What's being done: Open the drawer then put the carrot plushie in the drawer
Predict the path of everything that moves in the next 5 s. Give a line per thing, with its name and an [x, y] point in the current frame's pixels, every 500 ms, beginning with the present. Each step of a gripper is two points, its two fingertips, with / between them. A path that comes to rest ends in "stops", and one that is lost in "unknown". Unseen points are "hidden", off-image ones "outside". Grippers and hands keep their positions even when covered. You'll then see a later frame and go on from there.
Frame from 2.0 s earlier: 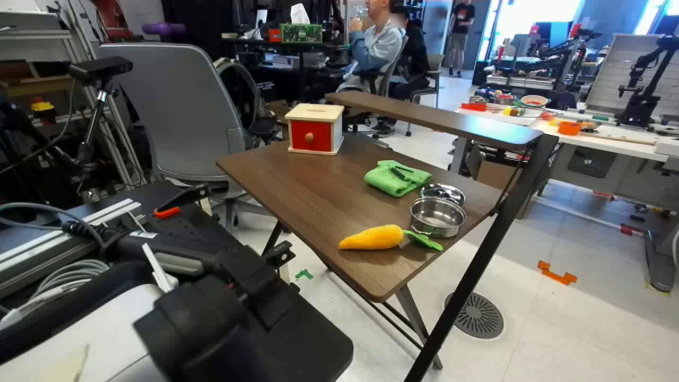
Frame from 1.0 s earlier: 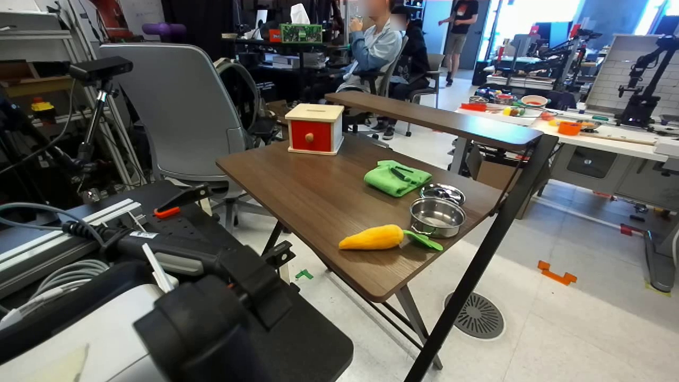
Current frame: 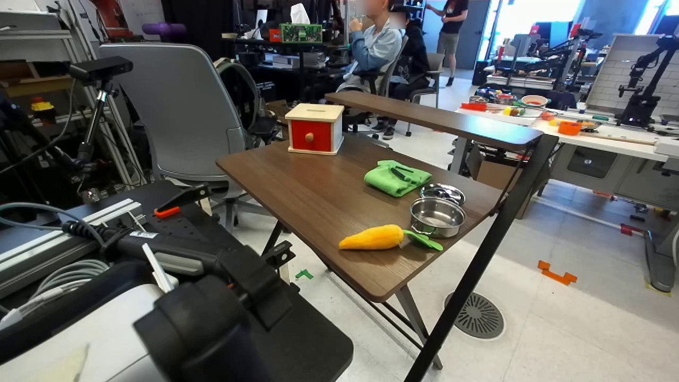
gripper: outside outside outside outside outside outside outside [337, 19]/[298, 20] [326, 43]/[289, 42] [329, 42]/[290, 42] [313, 94]/[275, 90]

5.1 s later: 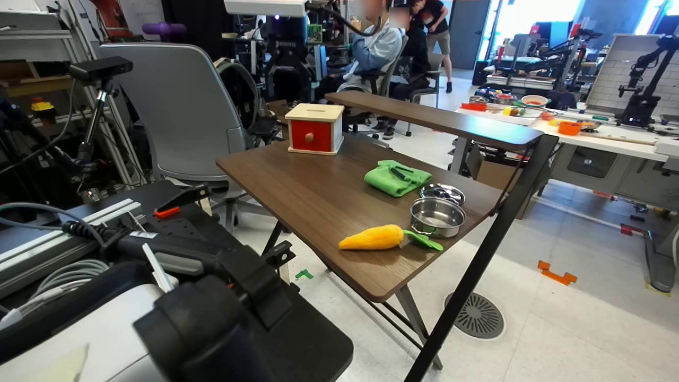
gripper: [311, 100]/[273, 97] [317, 130]/[282, 130] [327, 140]/[295, 143] [329, 135]/[299, 138] [319, 140]/[293, 138] [314, 144]/[304, 143] [309, 144]/[309, 144] [314, 144]/[305, 143] [319, 137]/[297, 136] [314, 141]/[306, 141] [314, 142]/[306, 141]

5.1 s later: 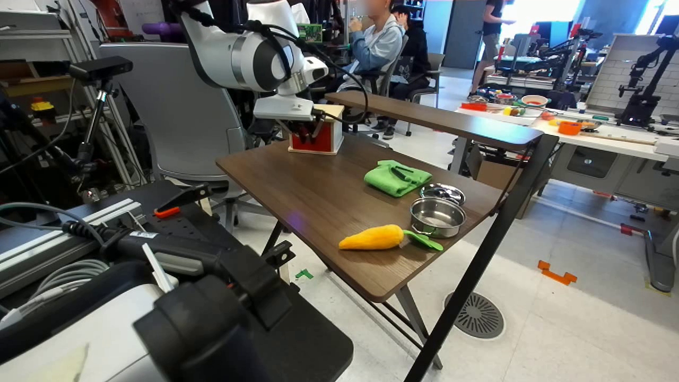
red-fronted wooden drawer: [313, 132] [310, 136] [306, 141] stops
gripper: [313, 142]/[305, 141] [309, 146]/[301, 145] [303, 153]/[295, 152] [301, 164]/[279, 161] [307, 160]/[275, 156] [333, 153]/[299, 150] [331, 190]/[305, 182] [346, 221]/[329, 202] [386, 224]/[370, 202] [391, 232]/[376, 210] [375, 240]/[364, 218]

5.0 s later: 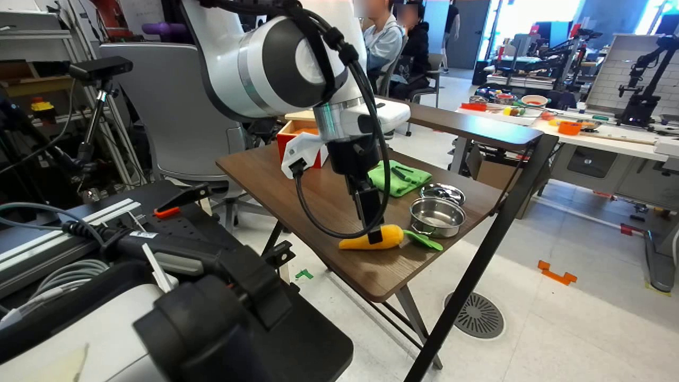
orange carrot plushie: [385, 238] [386, 233] [385, 199] [371, 142] [346, 104] [321, 102] [309, 111] [309, 120] [312, 128] stops
gripper: [375, 240]/[364, 218] [371, 244]/[367, 234] [375, 209]/[374, 207] [367, 140]/[365, 138] [340, 105]/[338, 104] [317, 104]/[315, 103] [303, 114]/[301, 113] [305, 125]/[303, 124] [308, 134]/[306, 133] [307, 138]/[305, 136] [309, 140]/[297, 134]

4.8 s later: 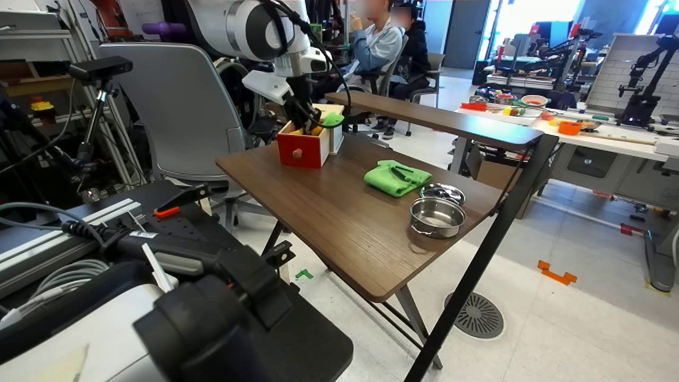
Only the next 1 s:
gripper: [309, 140]/[302, 136] [315, 136]/[295, 127] [323, 108]/[301, 99]

